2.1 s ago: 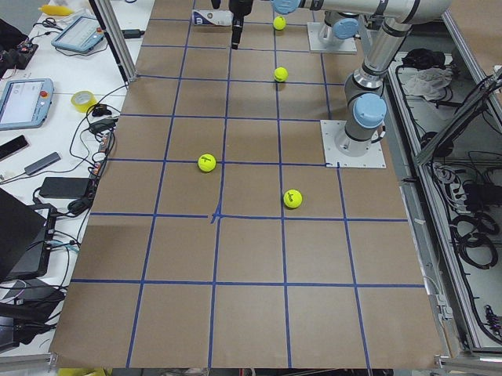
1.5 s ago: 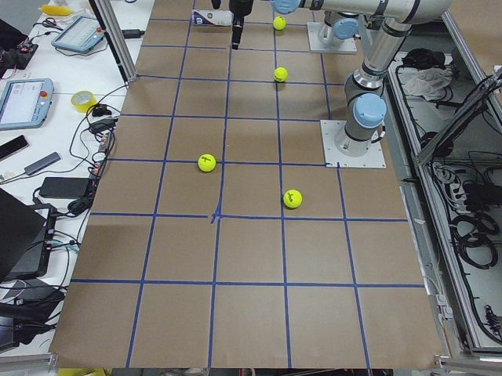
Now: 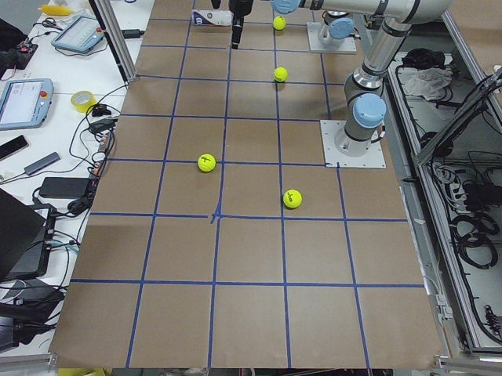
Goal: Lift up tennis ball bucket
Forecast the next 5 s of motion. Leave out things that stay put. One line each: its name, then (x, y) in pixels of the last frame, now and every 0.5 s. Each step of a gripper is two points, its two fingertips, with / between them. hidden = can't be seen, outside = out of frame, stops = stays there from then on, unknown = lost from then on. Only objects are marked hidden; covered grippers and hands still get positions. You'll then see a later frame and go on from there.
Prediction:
white tennis ball can: (213, 18) (213, 18) (213, 18) (213, 18) (213, 18) (213, 18) (211, 19) (210, 21) (208, 23) (209, 35) (212, 50)
robot's right gripper: outside outside (190, 6)/outside (193, 16)/(194, 6) (198, 20)/(199, 11) (200, 23)/(201, 13) (200, 24)/(201, 17) (198, 20)/(198, 13) (197, 24)/(194, 18) (202, 46)/(194, 40) (210, 63)/(200, 58)

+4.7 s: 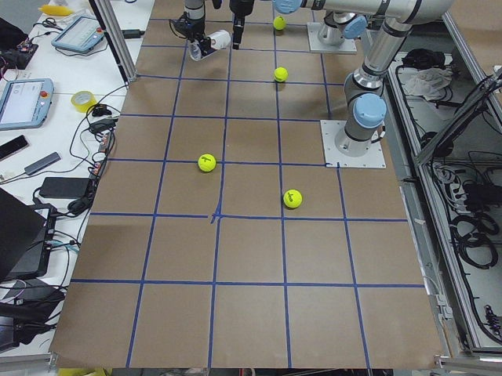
white tennis ball can: (210, 45) (214, 55) (218, 66) (222, 79) (222, 85) (221, 87) (220, 89) (217, 89) (215, 89) hidden hidden
robot's left gripper: (235, 50)/(237, 33) (234, 51)/(236, 34) (234, 51)/(237, 35) (235, 52)/(237, 35) (236, 54)/(238, 37) (236, 54)/(238, 37) (230, 58)/(231, 40) (217, 75)/(218, 56) (211, 93)/(211, 74) (208, 103)/(207, 84) (210, 100)/(206, 81)
robot's right gripper: (205, 56)/(196, 50) (214, 70)/(204, 65) (221, 77)/(209, 74) (229, 85)/(216, 85) (232, 93)/(220, 95) (234, 90)/(215, 92) (226, 84)/(208, 83) (219, 61)/(202, 59) (220, 36)/(206, 33) (226, 9)/(214, 3) outside

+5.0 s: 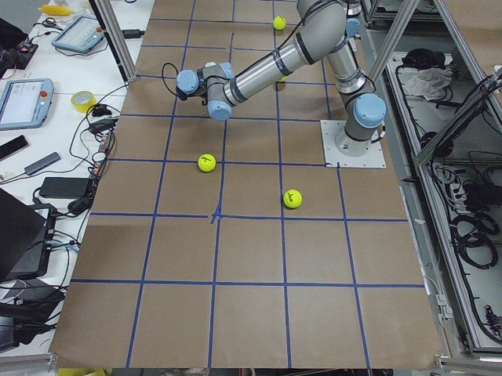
white tennis ball can: hidden hidden hidden hidden hidden (205, 68) (203, 73) (202, 76) (199, 76) stops
robot's left gripper: (210, 100)/(207, 81) (213, 99)/(209, 83) (218, 92)/(213, 78) (217, 77)/(216, 75) (215, 60)/(215, 59) (204, 54)/(204, 53) (203, 59)/(203, 58) (205, 58)/(205, 58) (202, 61)/(202, 61) (201, 64)/(203, 56) (199, 48)/(203, 35)

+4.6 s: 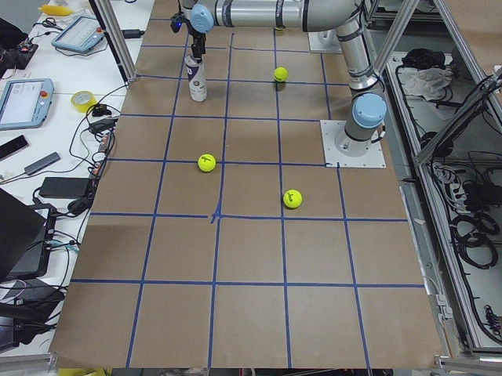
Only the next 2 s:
robot's left gripper: (200, 62)/(203, 52) (201, 43)/(205, 30) (229, 39)/(232, 25) (238, 54)/(241, 39) (235, 56)/(239, 41)

